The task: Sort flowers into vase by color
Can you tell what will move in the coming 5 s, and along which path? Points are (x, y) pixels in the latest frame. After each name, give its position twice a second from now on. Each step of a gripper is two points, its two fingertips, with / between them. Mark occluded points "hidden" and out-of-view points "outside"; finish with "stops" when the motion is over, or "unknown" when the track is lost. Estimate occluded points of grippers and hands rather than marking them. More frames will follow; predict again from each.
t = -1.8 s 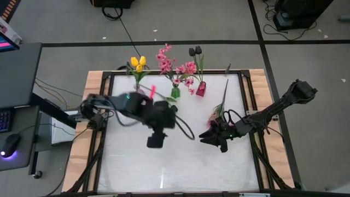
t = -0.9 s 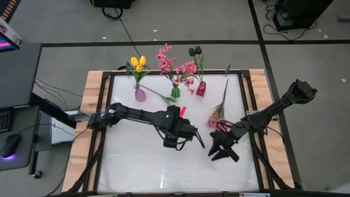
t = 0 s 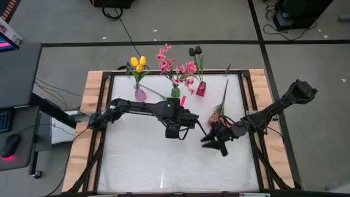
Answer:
robot's left gripper: (174, 112)/(174, 123) (175, 107)/(175, 118) (177, 107)/(177, 118) (173, 110)/(172, 120) (171, 110)/(171, 120) (171, 110)/(169, 119) (165, 105)/(163, 113) (166, 100)/(162, 108) (167, 98)/(164, 105) (171, 98)/(167, 105) (173, 97)/(169, 104)

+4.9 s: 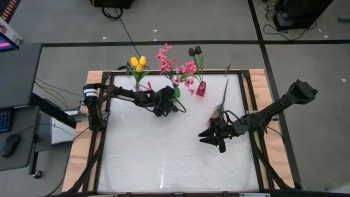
black tulip with green stem: (162, 97) (162, 97) (162, 96) (162, 96) (164, 96) (166, 96) (169, 96) (175, 98) (182, 100) (191, 99) (199, 80)
robot's left gripper: (173, 97)/(169, 104) (173, 98)/(169, 104) (170, 98)/(169, 100) (170, 98)/(169, 99) (170, 98)/(169, 99) (172, 99)/(172, 99) (176, 98)/(176, 98) (183, 101)/(183, 102) (190, 104)/(190, 105) (198, 103)/(198, 104) (202, 79)/(202, 79)

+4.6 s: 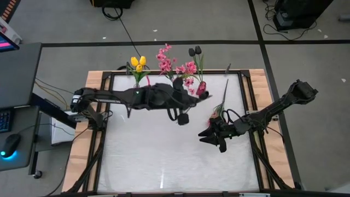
black tulip with green stem: (194, 97) (200, 76) (206, 68) (209, 86) (217, 92) (217, 90) (217, 86) (217, 85) (217, 84) stops
robot's left gripper: (199, 100)/(199, 101) (201, 69)/(201, 70) (207, 62)/(207, 63) (214, 81)/(214, 82) (223, 92)/(223, 93) (224, 87)/(224, 88) (223, 83)/(223, 83) (223, 82)/(223, 83) (223, 83)/(223, 84) (221, 78)/(221, 79) (220, 78)/(220, 79)

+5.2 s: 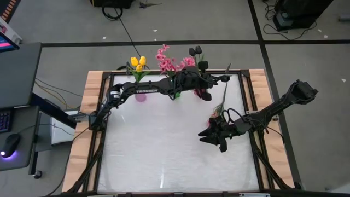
robot's left gripper: (220, 78)/(220, 78) (219, 77)/(219, 77) (217, 74)/(218, 77) (216, 72)/(217, 76) (217, 76)/(219, 82) (217, 73)/(218, 79) (217, 81)/(219, 88) (208, 82)/(209, 89) (200, 85)/(201, 92) (176, 97)/(176, 104) (162, 105)/(162, 110)

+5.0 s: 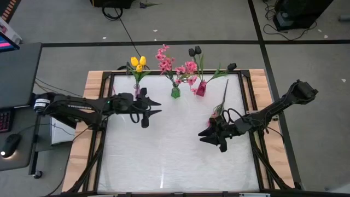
robot's left gripper: (162, 105)/(162, 110) (154, 108)/(154, 113) (150, 111)/(150, 117) stops
robot's right gripper: (200, 140)/(198, 136) (200, 140)/(198, 136) (200, 140)/(198, 136) (200, 140)/(198, 136) (200, 140)/(198, 136) (200, 139)/(198, 134) (203, 137)/(201, 130) (230, 132)/(225, 127) (238, 122)/(233, 119) (229, 123)/(225, 120) (225, 121)/(221, 118)

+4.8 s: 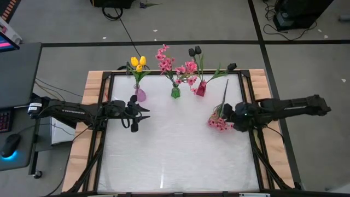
bunch of small pink daisies: (221, 113) (221, 113) (221, 113) (221, 114) (221, 114) (218, 129) (214, 143) (214, 146) stops
robot's right gripper: (226, 122)/(222, 119) (224, 121)/(220, 119) (220, 127)/(216, 124) (219, 129)/(216, 126) (218, 128)/(217, 128) (217, 134)/(216, 134) (220, 149)/(218, 148) (221, 149)/(216, 145) (217, 142)/(212, 139) stops

